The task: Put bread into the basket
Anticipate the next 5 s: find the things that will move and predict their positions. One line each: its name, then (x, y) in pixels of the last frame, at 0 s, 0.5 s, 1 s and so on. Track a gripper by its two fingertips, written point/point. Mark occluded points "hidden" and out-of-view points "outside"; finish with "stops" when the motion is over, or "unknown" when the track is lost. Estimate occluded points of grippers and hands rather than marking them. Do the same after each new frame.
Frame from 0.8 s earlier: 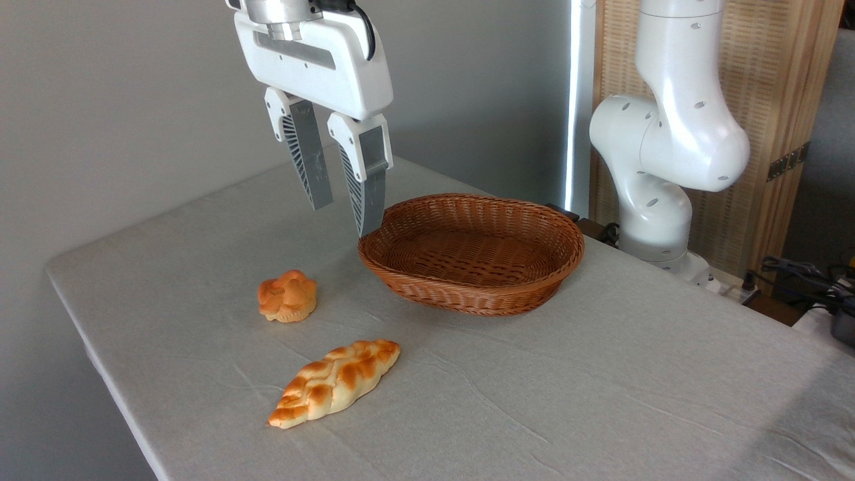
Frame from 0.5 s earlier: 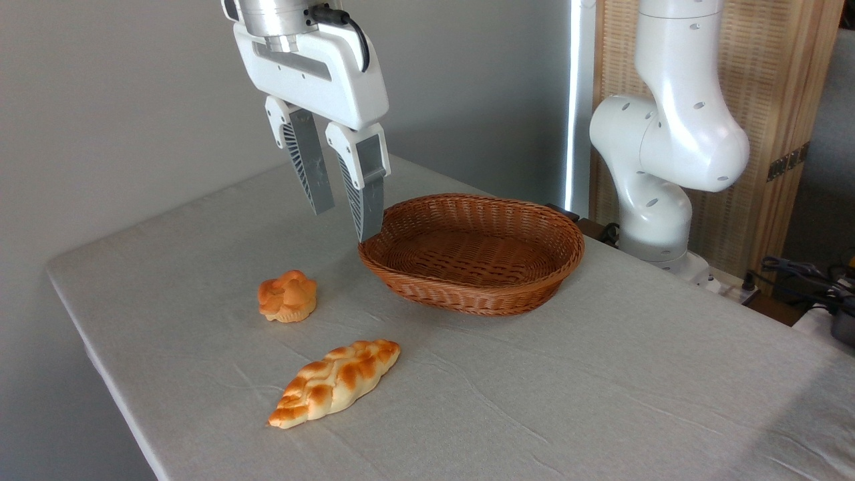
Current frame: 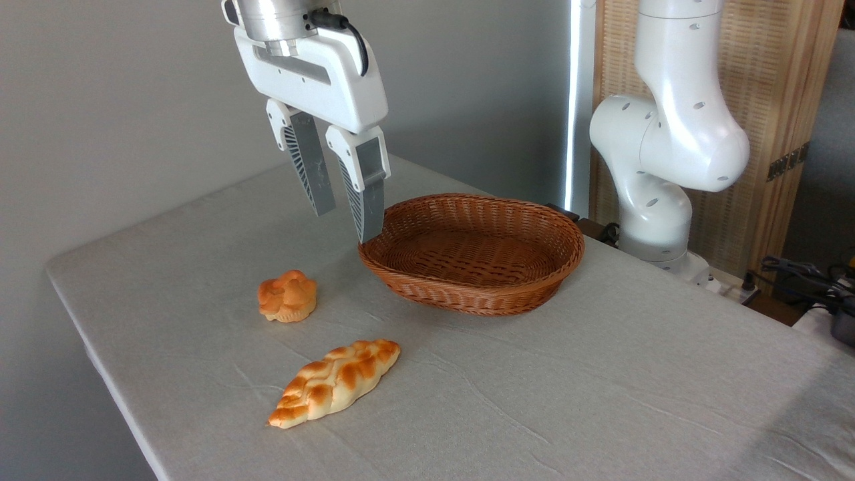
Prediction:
small round bread roll: (287, 297) (287, 297) (287, 297) (287, 297) (286, 295) (304, 261) (372, 220) (424, 226) (419, 233) (437, 239) (442, 239)
robot gripper: (326, 214)/(371, 239) (314, 211)/(339, 238) (303, 261)/(314, 286) (300, 289)/(303, 307) (299, 297)/(302, 305) (317, 257)/(320, 265) (384, 214)/(388, 221) (434, 221)/(440, 228) (424, 216)/(433, 235) (387, 203)/(399, 227) (332, 201)/(373, 230)

